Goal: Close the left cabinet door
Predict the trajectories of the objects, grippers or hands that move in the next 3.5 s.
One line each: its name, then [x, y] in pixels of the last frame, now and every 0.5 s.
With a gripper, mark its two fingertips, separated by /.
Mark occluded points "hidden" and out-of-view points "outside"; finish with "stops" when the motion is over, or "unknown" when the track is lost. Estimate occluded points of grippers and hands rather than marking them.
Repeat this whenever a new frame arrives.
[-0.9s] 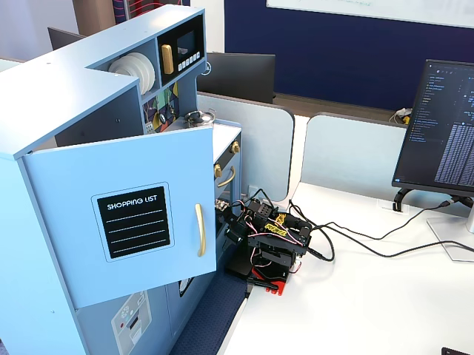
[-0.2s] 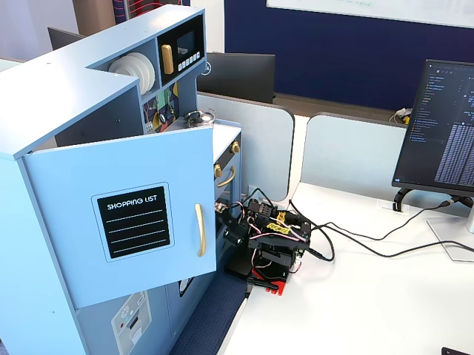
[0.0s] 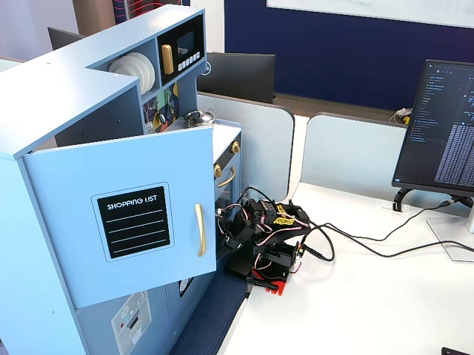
light blue cabinet door with shopping list: [129, 213] [129, 213] [129, 213] [129, 213] [122, 204] [100, 194] [96, 192] [96, 192]
black robot gripper: [203, 259]/[208, 263] [218, 287]/[227, 291] [235, 297]/[246, 302] [205, 303]/[217, 310] [174, 276]/[182, 285] [139, 231]/[142, 240] [141, 228]/[144, 237] [199, 232]/[200, 237]

